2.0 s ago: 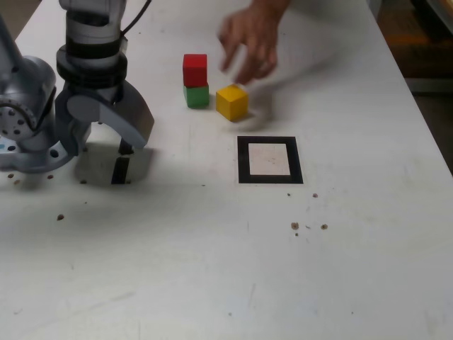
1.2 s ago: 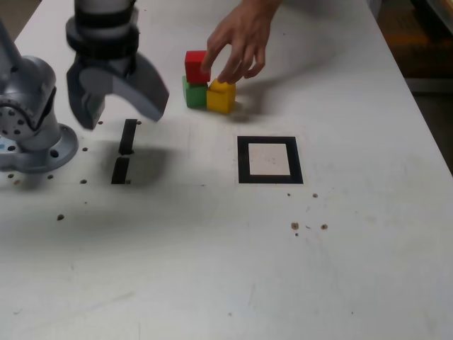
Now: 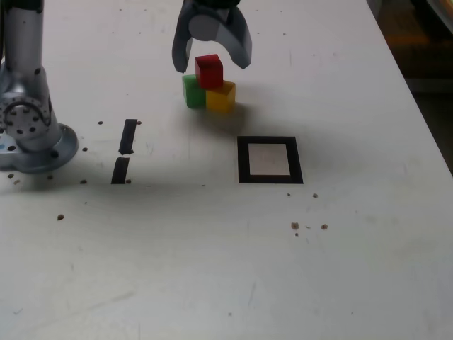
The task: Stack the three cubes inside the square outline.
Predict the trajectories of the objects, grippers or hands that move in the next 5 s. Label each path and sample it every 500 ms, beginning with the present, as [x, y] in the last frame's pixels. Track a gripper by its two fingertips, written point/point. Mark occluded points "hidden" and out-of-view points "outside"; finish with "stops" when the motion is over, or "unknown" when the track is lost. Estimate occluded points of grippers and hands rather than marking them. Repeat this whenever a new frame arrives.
red cube: [209, 72] [209, 72] [201, 56] [226, 96] [244, 133] [259, 149] [269, 154] stops
green cube: [195, 91] [195, 91] [192, 85] [192, 84] [192, 84] [192, 84] [192, 84] [192, 84] [192, 83] [191, 81] [190, 79]
gripper: [237, 81]/[186, 65] [221, 84]/[190, 75] [209, 67]/[193, 64] [232, 86]/[212, 82] [248, 149]/[228, 144] [268, 159]/[246, 154] [307, 165]/[247, 148] [259, 98]/[200, 84] [246, 104]/[194, 99] [247, 105]/[200, 103] [221, 105]/[199, 104]

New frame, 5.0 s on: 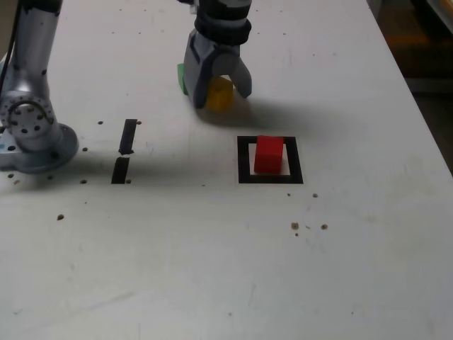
yellow cube: [219, 94] [223, 84] [259, 99] [266, 120] [269, 130] [268, 136] stops
green cube: [190, 79] [190, 76] [190, 75] [190, 75] [190, 75] [190, 75] [190, 75] [190, 75] [190, 75] [190, 75] [196, 64]
gripper: [221, 105]/[199, 104] [209, 93]/[206, 93] [234, 92]/[232, 92] [247, 127]/[245, 127] [253, 135]/[250, 135] [285, 150]/[246, 143] [299, 130]/[235, 121] [231, 43]/[170, 42] [217, 56]/[165, 56] [207, 88]/[169, 88] [184, 85]/[171, 85]

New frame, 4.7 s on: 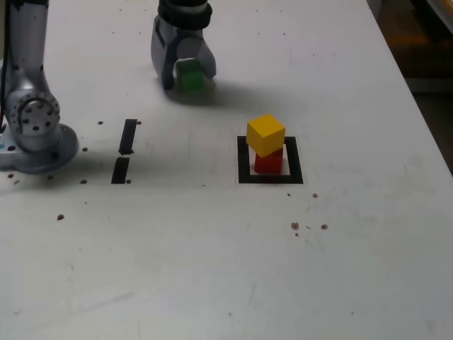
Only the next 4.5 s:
green cube: [190, 75] [200, 56] [220, 56] [247, 83] [259, 103] [263, 111] [266, 114] stops
gripper: [194, 85]/[168, 85] [181, 83]/[172, 83] [213, 51]/[202, 50] [252, 101]/[240, 100] [255, 112]/[243, 110] [263, 121]/[245, 118] [306, 128]/[244, 117] [271, 86]/[203, 76] [210, 94]/[143, 87] [169, 130]/[105, 123]

